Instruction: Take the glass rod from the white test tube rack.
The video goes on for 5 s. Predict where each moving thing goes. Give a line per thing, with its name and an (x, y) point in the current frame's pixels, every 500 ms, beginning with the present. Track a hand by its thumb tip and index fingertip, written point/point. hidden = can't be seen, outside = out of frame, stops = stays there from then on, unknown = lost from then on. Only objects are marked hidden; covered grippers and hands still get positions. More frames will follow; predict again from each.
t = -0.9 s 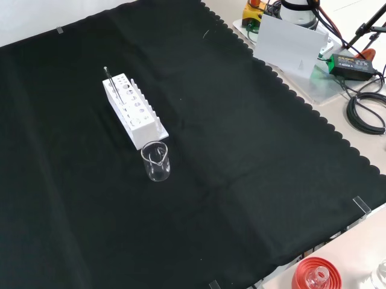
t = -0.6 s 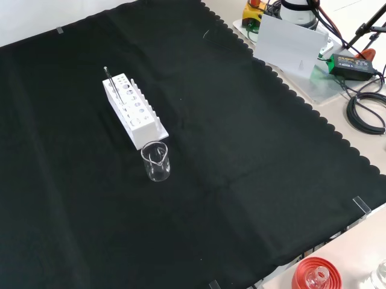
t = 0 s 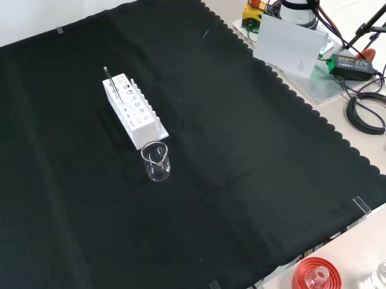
white and black robot hand: outside outside outside outside outside outside outside outside (139, 43)/(103, 44) (137, 45)/(101, 46) (129, 55)/(95, 57)

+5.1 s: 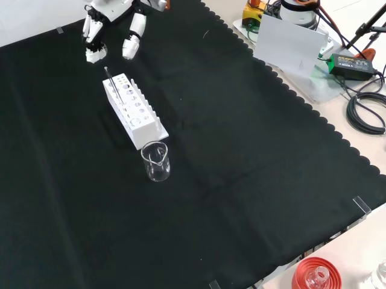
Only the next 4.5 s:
glass rod: (118, 95) (118, 95) (118, 95) (118, 95) (118, 95) (117, 93) (117, 91) (119, 87) (119, 72) (129, 57)
white and black robot hand: (127, 57)/(93, 60) (126, 63)/(94, 67) (124, 70)/(96, 75) (123, 76)/(99, 81) (118, 82)/(100, 86) (114, 79)/(104, 83) (115, 73)/(108, 76) (118, 65)/(110, 68) (124, 46)/(115, 49) (137, 28)/(128, 30)

